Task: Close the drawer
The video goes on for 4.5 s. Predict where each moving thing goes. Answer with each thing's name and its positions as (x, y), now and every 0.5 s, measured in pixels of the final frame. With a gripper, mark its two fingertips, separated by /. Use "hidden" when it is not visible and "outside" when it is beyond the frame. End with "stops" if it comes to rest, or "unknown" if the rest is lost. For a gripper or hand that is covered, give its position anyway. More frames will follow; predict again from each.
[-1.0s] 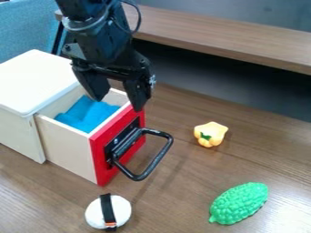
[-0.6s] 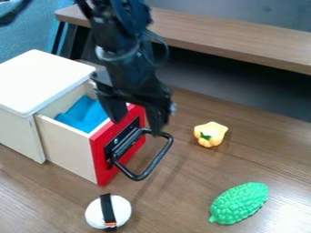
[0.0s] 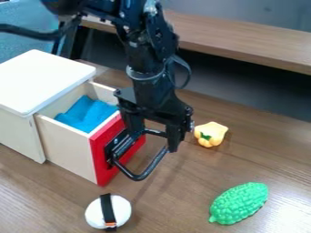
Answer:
wooden drawer with red front and black handle: (92, 132) (91, 132) (86, 130) (80, 127) (63, 121) (52, 116) (46, 114) (42, 112) stops
black robot gripper: (136, 138)/(173, 151) (129, 143)/(164, 155) (119, 143)/(153, 156) (108, 144)/(142, 156) (89, 133)/(122, 145) (75, 131)/(109, 143) (68, 127)/(102, 140) (70, 124)/(103, 136) (100, 120)/(135, 132) (105, 106)/(142, 118)

